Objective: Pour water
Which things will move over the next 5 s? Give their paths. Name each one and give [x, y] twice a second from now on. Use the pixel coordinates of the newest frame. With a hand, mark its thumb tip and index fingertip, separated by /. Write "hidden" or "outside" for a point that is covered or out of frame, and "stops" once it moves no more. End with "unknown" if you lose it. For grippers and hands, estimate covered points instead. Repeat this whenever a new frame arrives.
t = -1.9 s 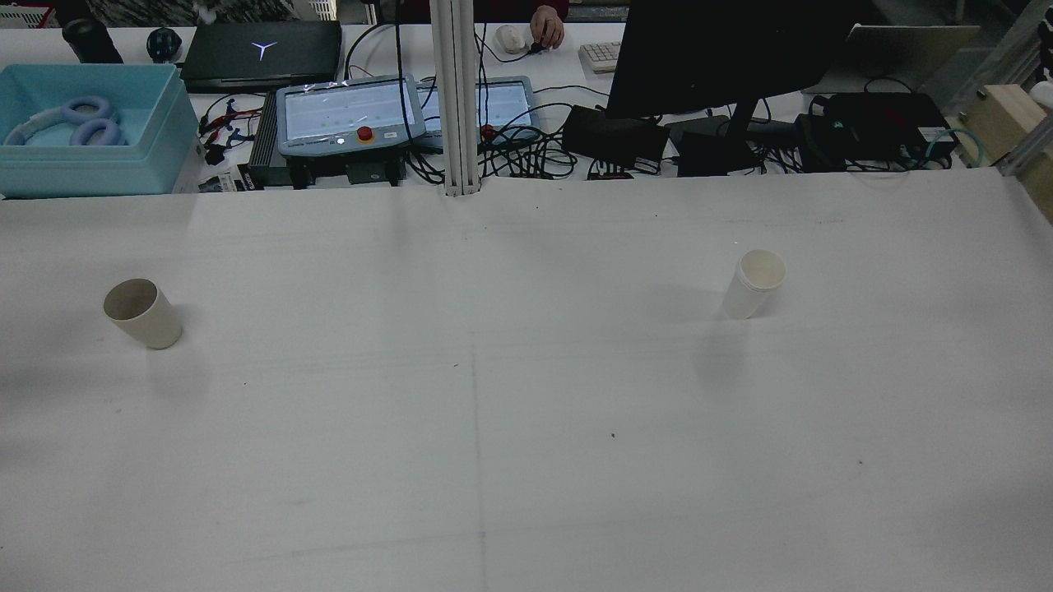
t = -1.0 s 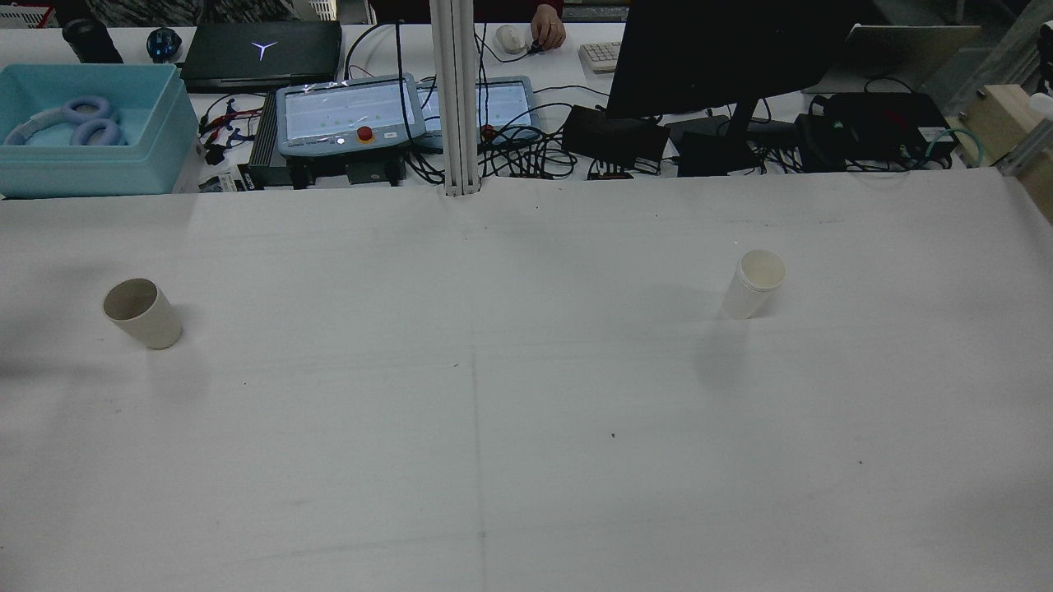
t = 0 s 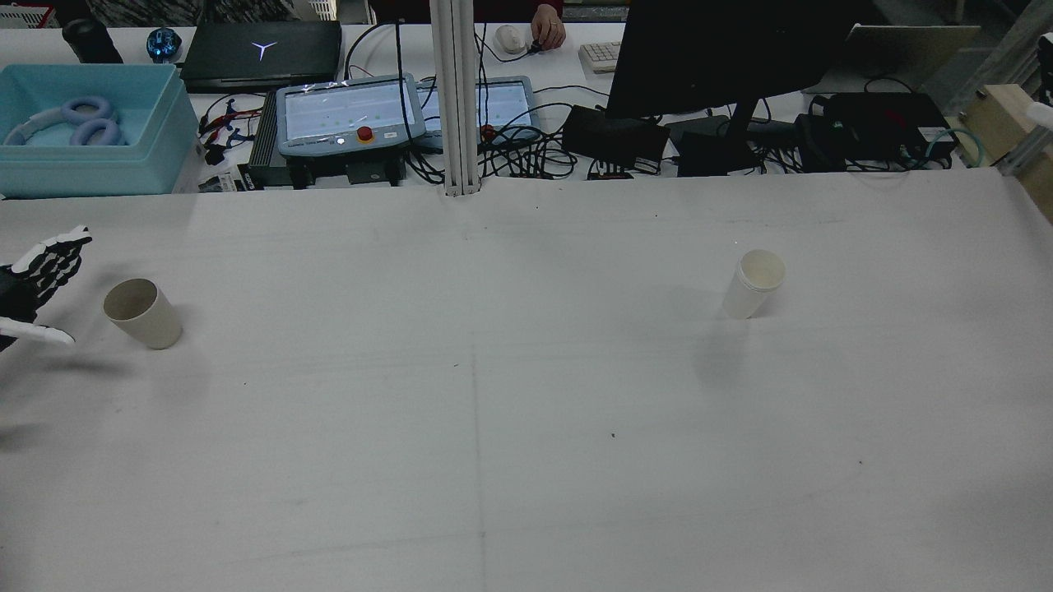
beige paper cup: [143, 312] [143, 312] [143, 312] [146, 311] [148, 311] [148, 312] [150, 314] [156, 320] [157, 320] [148, 292] [137, 247]
left robot hand: [74, 340]/[89, 229] [120, 355]/[136, 246] [144, 352]/[155, 244] [158, 346]/[164, 241] [167, 342]/[171, 241] [164, 343]/[174, 248] [170, 350]/[181, 267] [187, 352]/[188, 287] [189, 341]/[186, 294] [178, 305]/[178, 268] [166, 255]/[171, 222]
right robot hand: [1028, 109]/[1043, 38] [1028, 111]/[1043, 41] [1025, 113]/[1042, 43] [1027, 115]/[1042, 45] [1029, 117]/[1043, 47] [1030, 118]/[1044, 48] [1031, 118]/[1046, 51] [1033, 118]/[1048, 51] [1033, 118]/[1048, 51] [1023, 122]/[1039, 56] [999, 132]/[1021, 68]

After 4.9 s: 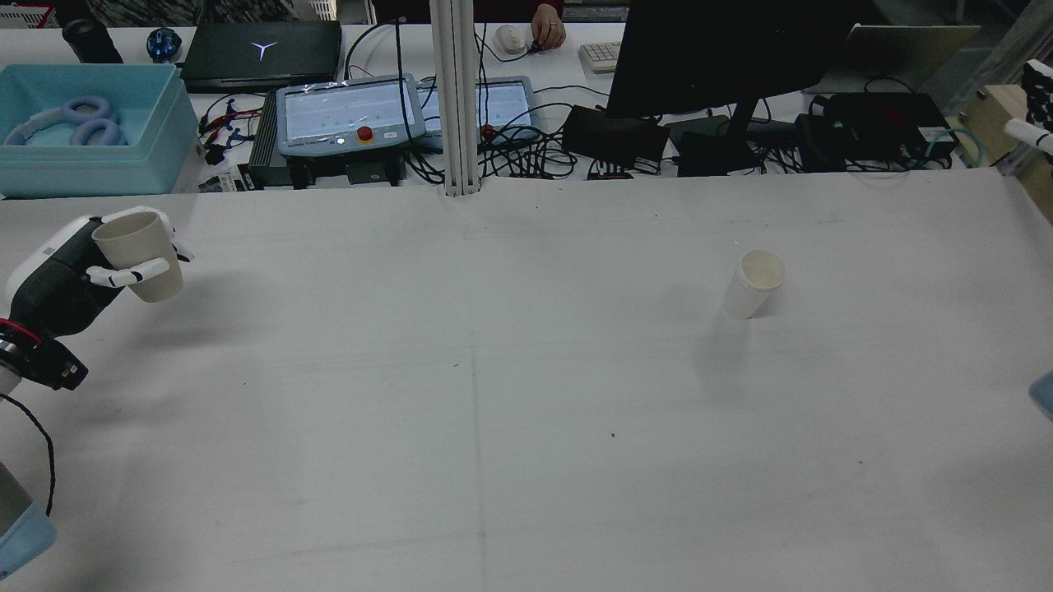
beige paper cup: [140, 255] [118, 196] [106, 180] [102, 178] [92, 181] [90, 181] [90, 185] [88, 188] [79, 195] [69, 201] [60, 206]
white paper cup: [754, 285] [754, 285] [754, 285] [754, 285] [754, 285] [754, 285] [754, 285] [754, 284] [750, 283] [749, 280] [762, 230]
left robot hand: [168, 263]/[173, 230] [153, 207]/[158, 170] [142, 188]/[146, 152] [143, 191]/[172, 126] [133, 194]/[142, 157] [132, 194]/[138, 161] [132, 198]/[136, 163] [130, 201]/[134, 166] [121, 207]/[125, 174] [108, 214]/[115, 181] [98, 220]/[106, 188]
right robot hand: [1005, 125]/[1027, 63] [962, 174]/[984, 101] [912, 198]/[918, 125] [823, 241]/[827, 170] [779, 288]/[781, 219] [764, 299]/[764, 232] [752, 294]/[751, 230] [741, 290]/[740, 227] [731, 294]/[723, 242] [730, 297]/[721, 255] [758, 238]/[733, 198]

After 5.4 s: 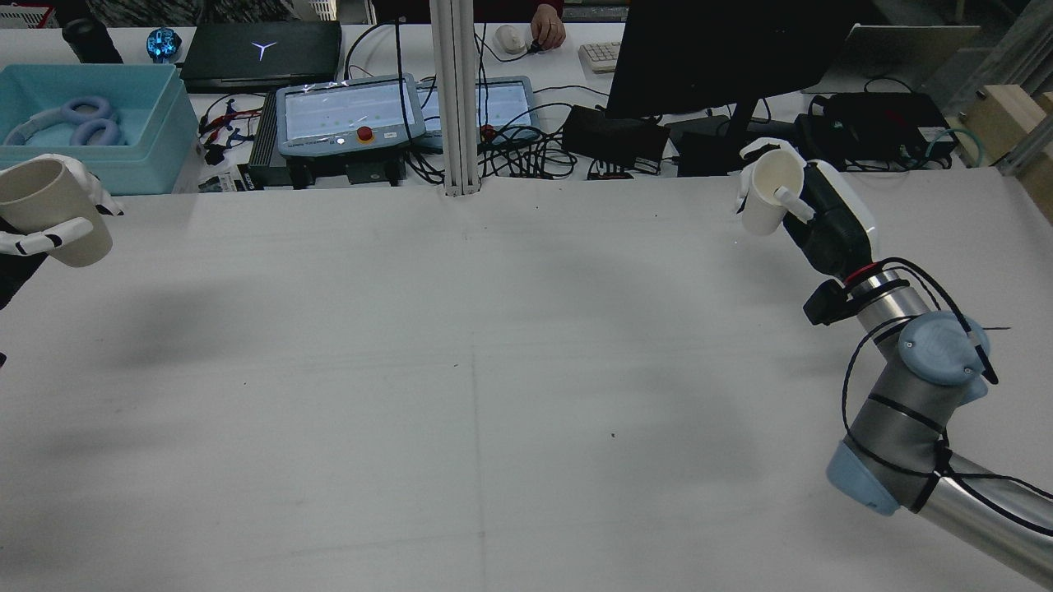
beige paper cup: [53, 211] [124, 217] [268, 232] [412, 248] [505, 244] [537, 231] [544, 224] [549, 220] [551, 219] [554, 217] [505, 192]
white paper cup: [772, 191] [785, 107] [752, 84] [719, 62] [649, 86] [599, 111] [614, 91] [626, 81] [632, 91] [639, 102] [586, 238]
left robot hand: [90, 225]/[99, 192] [162, 232]/[172, 196] [305, 249]/[306, 203] [447, 267]/[440, 211] [540, 265]/[527, 206] [574, 253]/[559, 193] [581, 247]/[566, 182] [587, 243]/[571, 174] [590, 241]/[573, 172] [593, 239]/[574, 170] [545, 212]/[527, 148]
right robot hand: [780, 192]/[742, 153] [793, 114]/[757, 61] [752, 97]/[723, 37] [712, 80]/[689, 14] [632, 118]/[620, 35] [570, 162]/[568, 55] [574, 151]/[580, 23] [581, 143]/[595, 5] [590, 139]/[617, 10] [599, 134]/[639, 16] [665, 144]/[695, 31]

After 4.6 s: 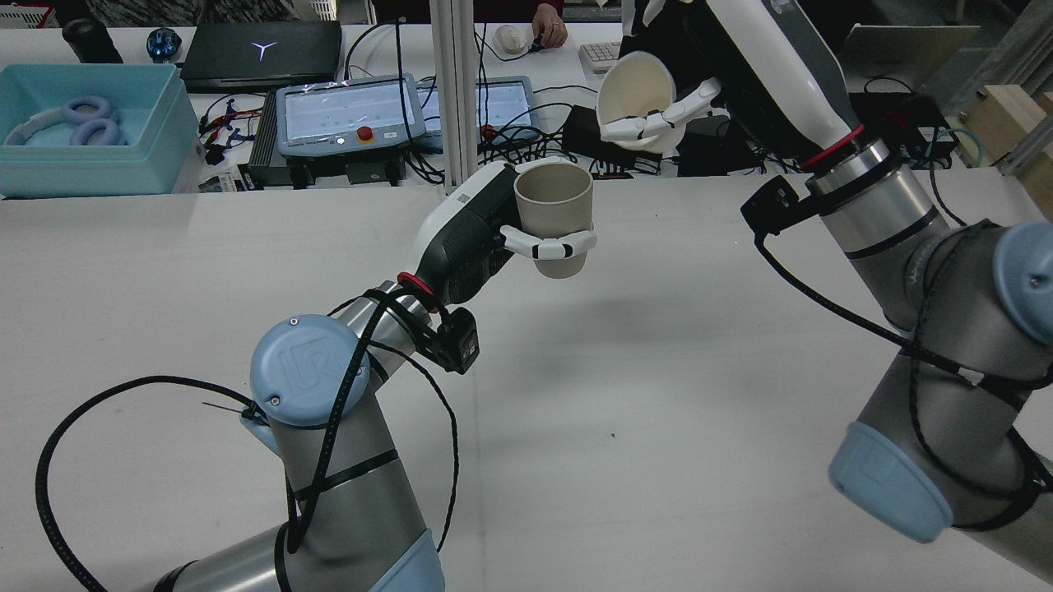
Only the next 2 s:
beige paper cup: [555, 217] [495, 187] [414, 170] [225, 223] [54, 271]
white paper cup: [640, 104] [575, 266] [513, 399] [474, 387] [439, 377]
left robot hand: [594, 238]/[574, 169] [535, 206]/[517, 143] [454, 188]/[439, 131] [263, 241]/[258, 190] [92, 289]/[95, 242]
right robot hand: [601, 133]/[643, 16] [679, 147]/[705, 34] [757, 150]/[772, 44] [835, 105]/[864, 21] [905, 64]/[946, 0]

